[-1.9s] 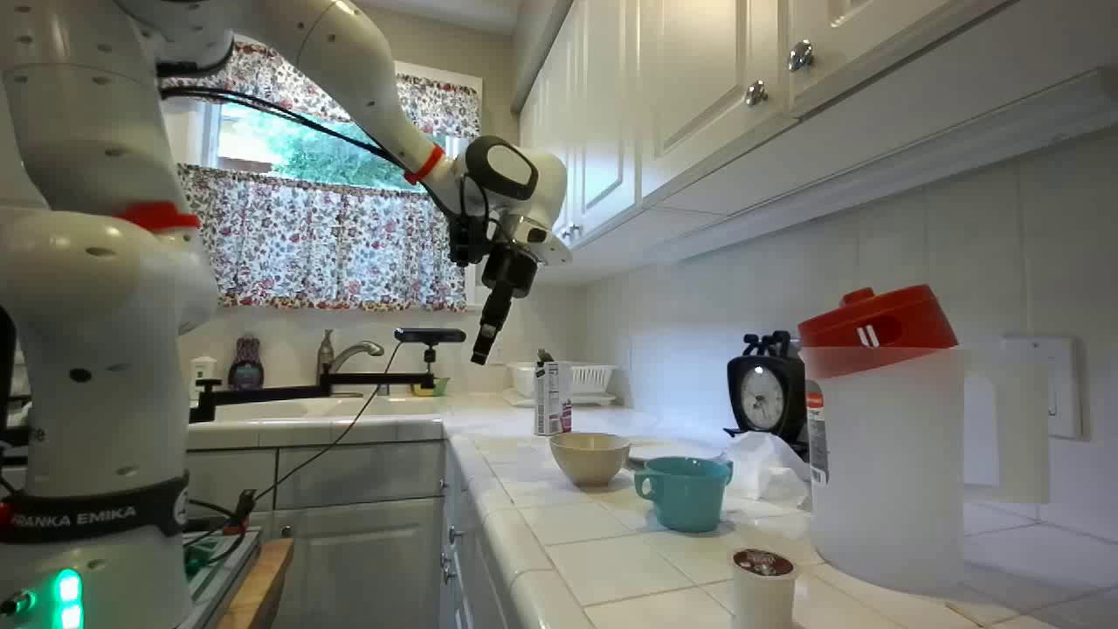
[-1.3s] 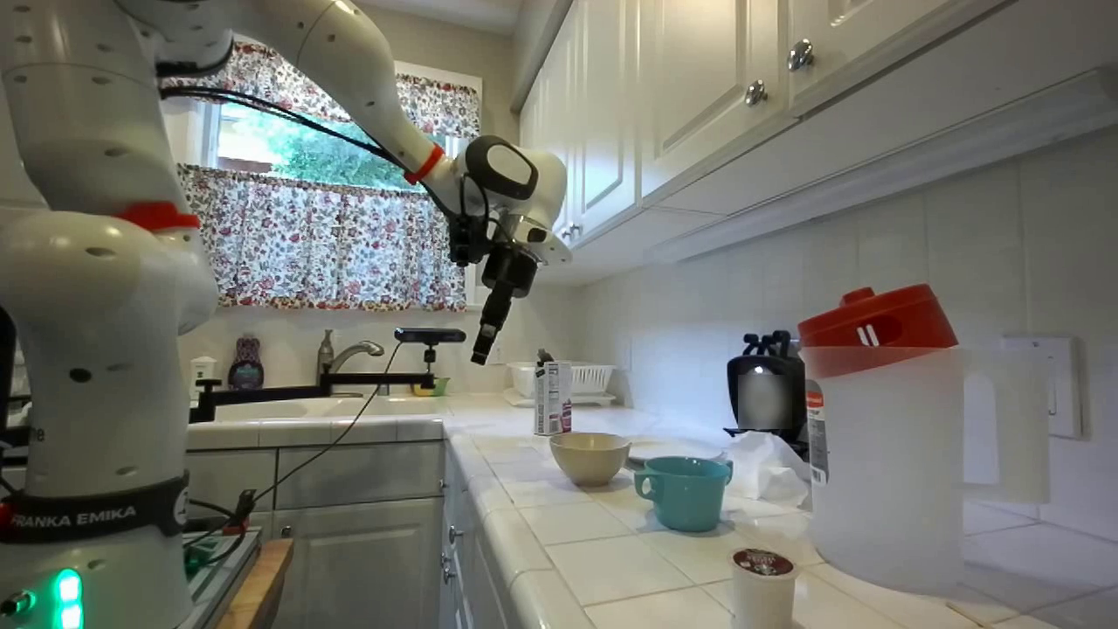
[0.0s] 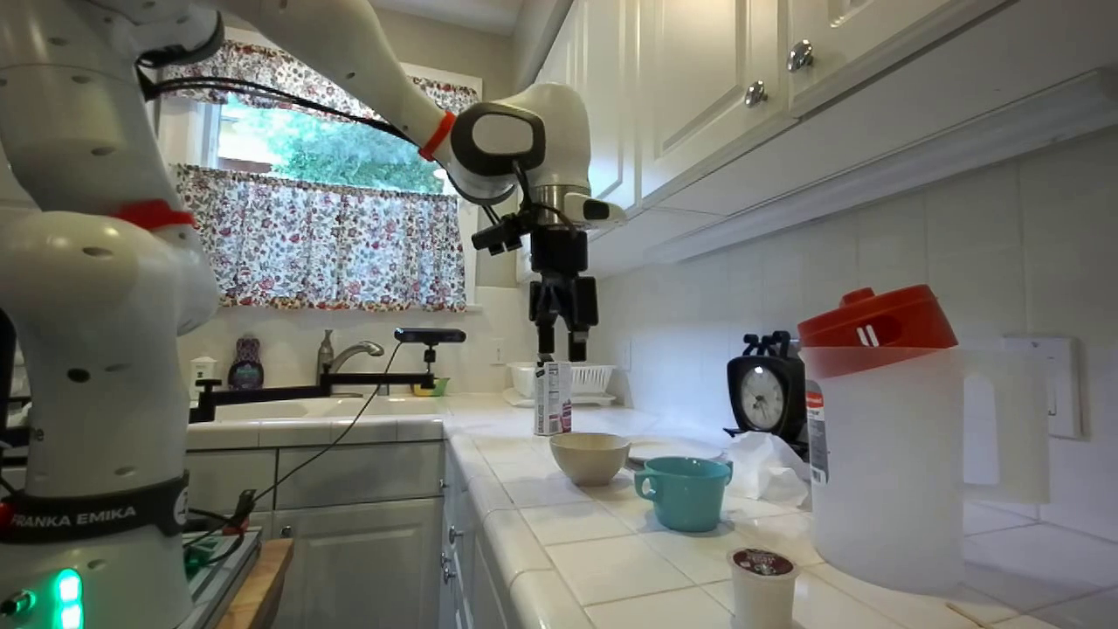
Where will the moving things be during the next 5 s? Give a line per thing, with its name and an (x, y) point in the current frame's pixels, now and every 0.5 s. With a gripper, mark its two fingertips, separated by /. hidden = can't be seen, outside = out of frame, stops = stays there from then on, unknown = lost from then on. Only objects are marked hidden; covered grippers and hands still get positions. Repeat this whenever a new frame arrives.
gripper: (578, 360)/(548, 354) (622, 363)/(582, 353) (648, 366)/(602, 352) (670, 381)/(621, 361) (667, 384)/(618, 363) (671, 391)/(623, 364) (674, 410)/(627, 378) (676, 425)/(630, 390) (670, 431)/(626, 395) (664, 437)/(630, 407) (660, 434)/(634, 411)

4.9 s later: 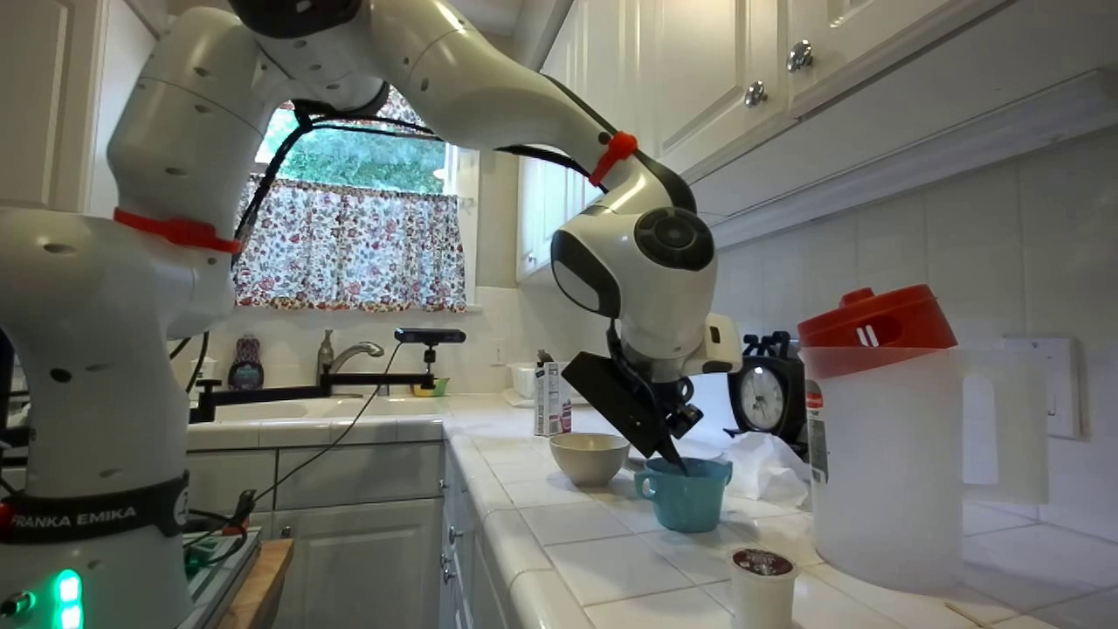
gripper: (661, 435)/(633, 410) (657, 432)/(639, 416) (648, 426)/(647, 425) (650, 419)/(648, 418) (653, 410)/(652, 409) (648, 407)/(647, 406) (643, 409)/(642, 408) (638, 412)/(637, 411) (631, 417)/(630, 416) (624, 416)/(622, 415) (618, 419)/(617, 418)

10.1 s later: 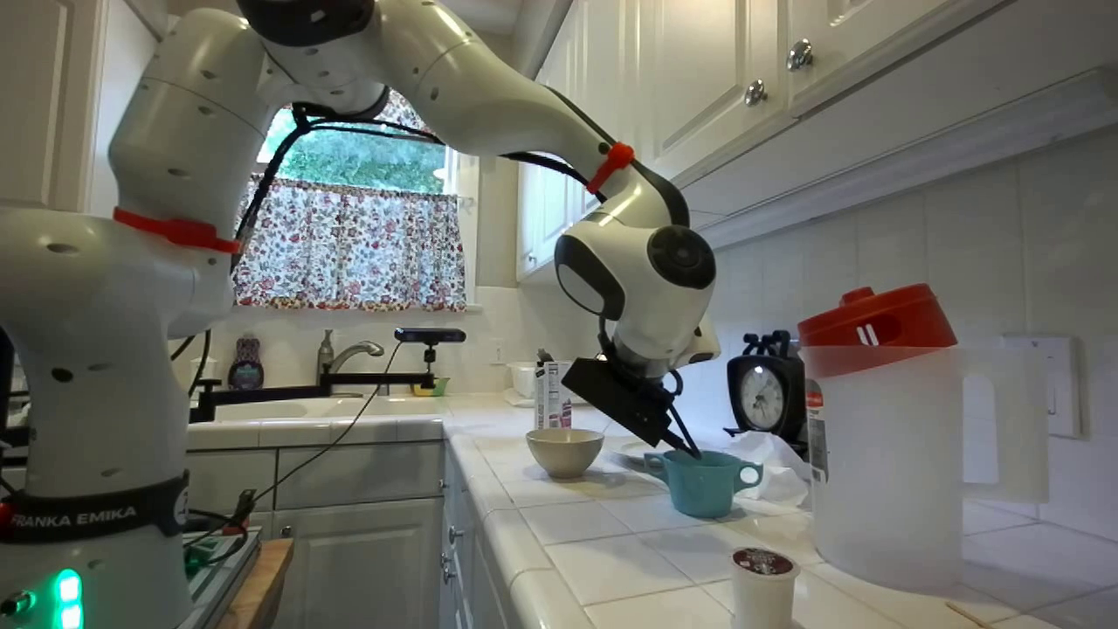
pale plastic spoon: hidden hidden hidden (575, 433) (572, 433) (569, 433) (567, 433) (565, 433) (564, 432) (563, 415) (561, 402)
gripper: (621, 409)/(619, 408) (610, 409)/(608, 408) (605, 411)/(604, 410) (599, 411)/(598, 410) (594, 411)/(592, 410) (592, 408)/(591, 407) (595, 402)/(594, 401) (597, 399)/(596, 398) (603, 394)/(602, 393) (603, 377)/(602, 376) (602, 366)/(601, 365)

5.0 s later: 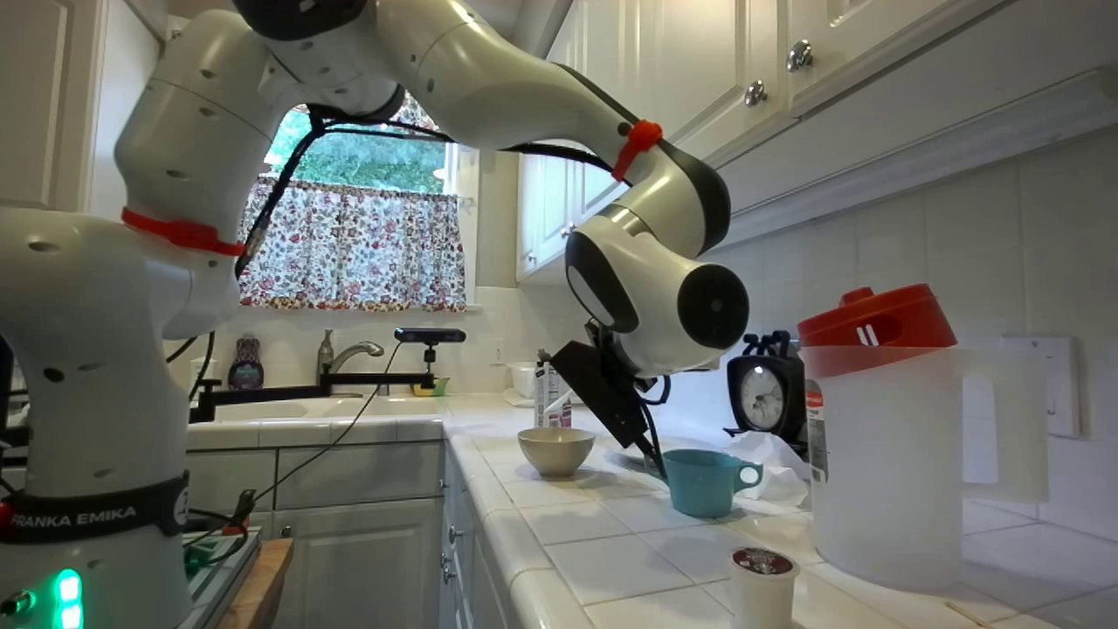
gripper: (602, 366)/(601, 365) (605, 358)/(604, 356) (609, 353)/(608, 352) (609, 350)/(609, 349) (610, 346)/(610, 345) (616, 342)/(615, 340) (625, 341)/(625, 339) (616, 338)/(615, 337) (605, 321)/(604, 320) stops

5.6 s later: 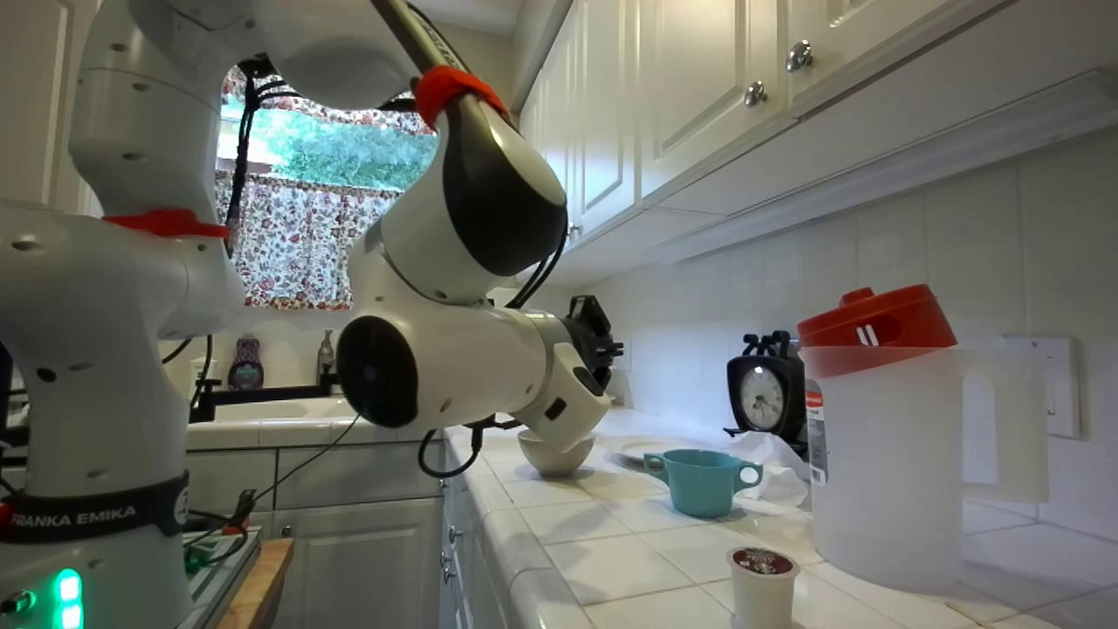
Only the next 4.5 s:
gripper: (612, 354)/(612, 353) (621, 378)/(621, 376) (631, 366)/(631, 363) (640, 361)/(639, 359) (653, 347)/(653, 345) (677, 337)/(677, 335) (692, 350)/(692, 348) (696, 369)/(696, 367) (698, 387)/(697, 385) (711, 396)/(711, 394)

